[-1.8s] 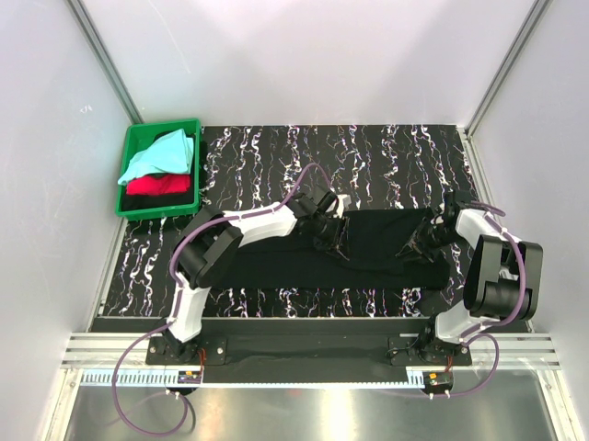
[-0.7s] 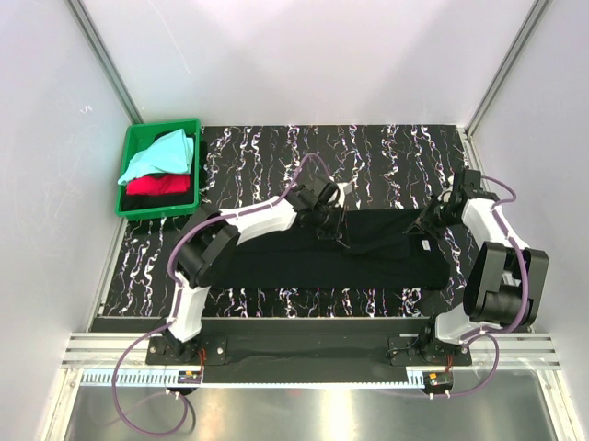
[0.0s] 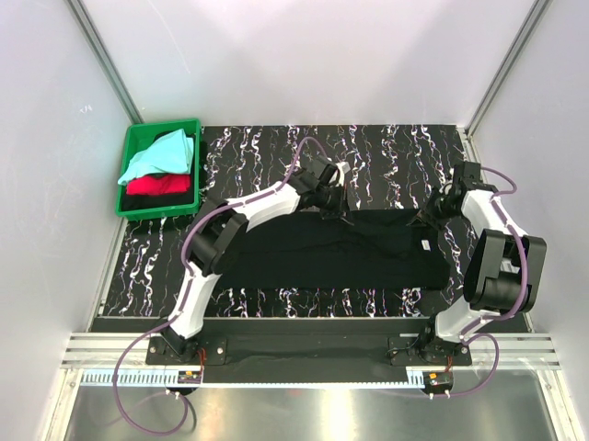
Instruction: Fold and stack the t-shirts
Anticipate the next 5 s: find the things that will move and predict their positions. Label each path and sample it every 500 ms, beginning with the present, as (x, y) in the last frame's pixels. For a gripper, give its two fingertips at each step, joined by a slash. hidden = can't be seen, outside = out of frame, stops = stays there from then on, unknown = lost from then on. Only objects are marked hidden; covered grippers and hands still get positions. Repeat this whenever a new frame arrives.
robot's left gripper: (353, 222)/(353, 222) (350, 223)/(352, 223) (326, 224)/(341, 224) (337, 237)/(343, 237) (332, 245)/(337, 246) (335, 219)/(349, 220) (341, 218)/(355, 217) (347, 218)/(360, 216) (355, 217)/(364, 215) (360, 215)/(365, 214) (362, 214)/(364, 213)
robot's right gripper: (409, 225)/(409, 225) (409, 213)/(409, 213) (411, 211)/(422, 220) (397, 229)/(398, 230) (395, 246)/(399, 249) (400, 212)/(415, 222) (402, 215)/(417, 226) (402, 216)/(417, 227) (406, 224)/(416, 231) (408, 224)/(416, 229) (413, 226)/(413, 226)

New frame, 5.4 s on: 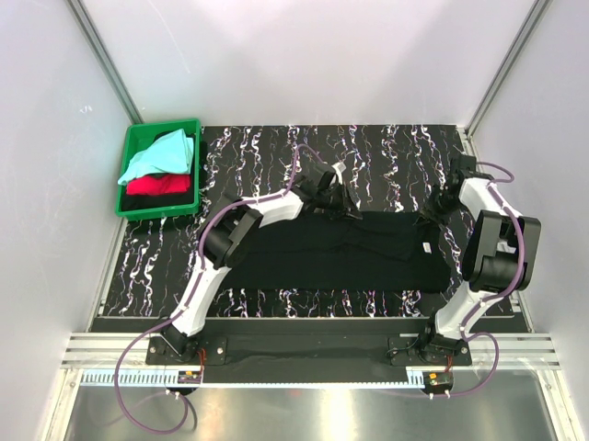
robot's left gripper: (360, 216)/(360, 216) (357, 218)/(357, 218) (359, 214)/(360, 214) (359, 214)/(359, 214) (361, 210)/(361, 210) (355, 219)/(355, 219) (359, 236)/(359, 236) (361, 216)/(362, 216) (343, 218)/(362, 215) (338, 223)/(354, 225) (342, 237)/(354, 238)
robot's right gripper: (416, 225)/(416, 225) (413, 229)/(419, 234) (411, 231)/(413, 233) (416, 229)/(416, 229) (417, 236)/(417, 236) (411, 248)/(411, 248) (411, 258)/(411, 258) (420, 239)/(420, 239) (415, 235)/(429, 246) (409, 247)/(420, 257) (404, 253)/(411, 260)

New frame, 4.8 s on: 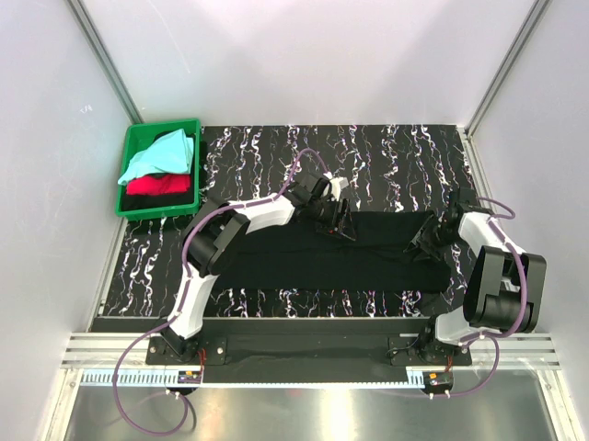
black t-shirt: (323, 251) (323, 251) (323, 253) (323, 255) (323, 255) (322, 256) (322, 256) (322, 256) (322, 235) (325, 211) (326, 207)
robot's left gripper: (341, 236)/(354, 237) (344, 238)/(352, 238) (342, 240)/(342, 240) (335, 243)/(338, 243) (361, 239)/(364, 239) (344, 248)/(354, 249) (321, 213)/(333, 215) (271, 241)/(285, 245) (254, 243)/(275, 247) (253, 229)/(280, 235) (263, 241)/(287, 248)
robot's right gripper: (406, 251)/(414, 258) (404, 256)/(409, 261) (411, 269)/(411, 269) (413, 269)/(419, 274) (409, 242)/(414, 246) (405, 253)/(415, 263) (397, 226)/(418, 250) (391, 242)/(405, 268) (392, 229)/(409, 250) (388, 156)/(410, 168) (394, 153)/(422, 165)

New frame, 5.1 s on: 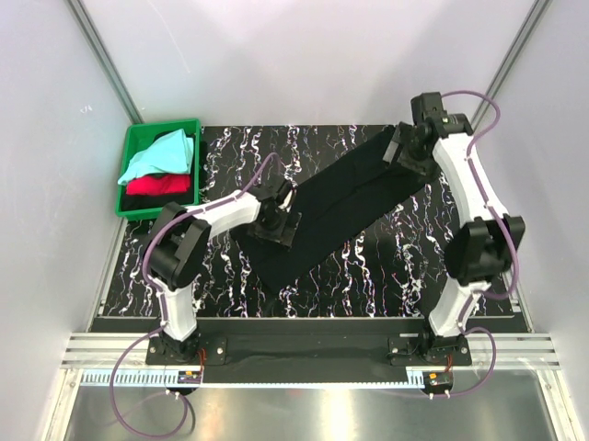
black t-shirt: (326, 207) (351, 225) (341, 226) (330, 227) (318, 228) (318, 228) (318, 228) (318, 228) (318, 227) (319, 218) (321, 196)
robot's left gripper: (265, 243)/(289, 250) (312, 292)/(336, 298) (298, 215)/(321, 216) (247, 220)/(272, 211) (245, 248)/(269, 238) (256, 284)/(275, 278) (264, 307)/(278, 304) (268, 309)/(279, 305) (269, 309)/(277, 306) (275, 301)/(275, 301) (296, 216)/(296, 216)
robot's right gripper: (390, 167)/(419, 179) (380, 164)/(407, 175) (371, 164)/(395, 172) (334, 164)/(359, 165) (306, 163)/(330, 162) (321, 177)/(347, 182) (352, 311)/(365, 321) (354, 318)/(365, 327) (350, 315)/(357, 322) (349, 302)/(349, 302) (356, 221)/(356, 221)

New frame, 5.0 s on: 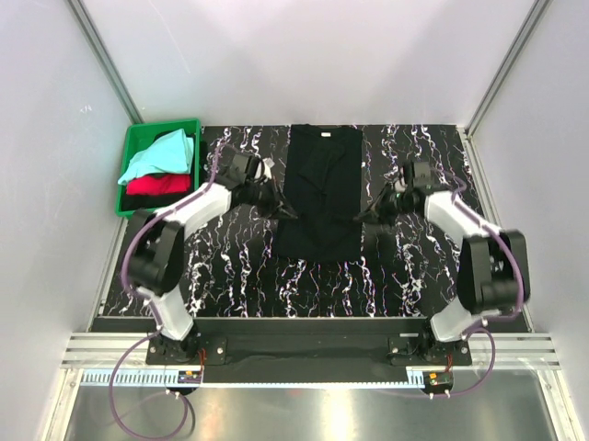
robot's left gripper: (296, 216)/(296, 216) (291, 188)/(291, 188) (291, 189)/(291, 189) (268, 171)/(280, 163) (304, 213)/(310, 210) (285, 237)/(291, 235) (296, 225)/(303, 222) (290, 238)/(297, 235) (291, 240)/(297, 237) (278, 253)/(290, 249) (290, 207)/(297, 202)
robot's right gripper: (356, 220)/(356, 220) (359, 193)/(359, 193) (359, 191)/(359, 191) (379, 161)/(386, 171) (335, 218)/(336, 218) (355, 236)/(355, 236) (324, 216)/(325, 216) (316, 235)/(316, 235) (334, 251)/(335, 251) (365, 253)/(368, 256) (334, 193)/(338, 197)

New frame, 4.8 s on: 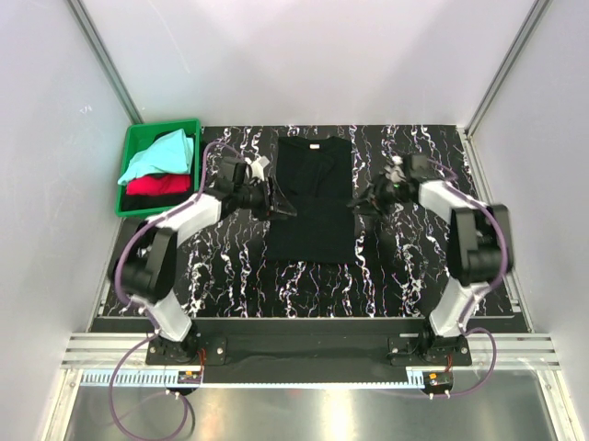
black t-shirt: (313, 201) (313, 201) (311, 199) (310, 198) (310, 198) (310, 198) (310, 198) (310, 198) (310, 198) (309, 207) (306, 227)
robot's left gripper: (287, 216)/(295, 212) (287, 202)/(293, 195) (271, 198)/(282, 189) (242, 245)/(252, 235) (254, 255)/(260, 246) (256, 256)/(261, 244) (255, 253)/(257, 244) (256, 249)/(258, 238) (257, 248)/(259, 241) (258, 255)/(258, 255) (252, 280)/(252, 280)
robot's right gripper: (349, 206)/(354, 212) (333, 195)/(336, 199) (375, 181)/(380, 191) (333, 242)/(344, 255) (335, 260)/(339, 272) (341, 254)/(343, 267) (341, 252)/(342, 264) (340, 251)/(340, 263) (339, 252)/(339, 261) (345, 267)/(345, 267) (346, 286)/(346, 286)

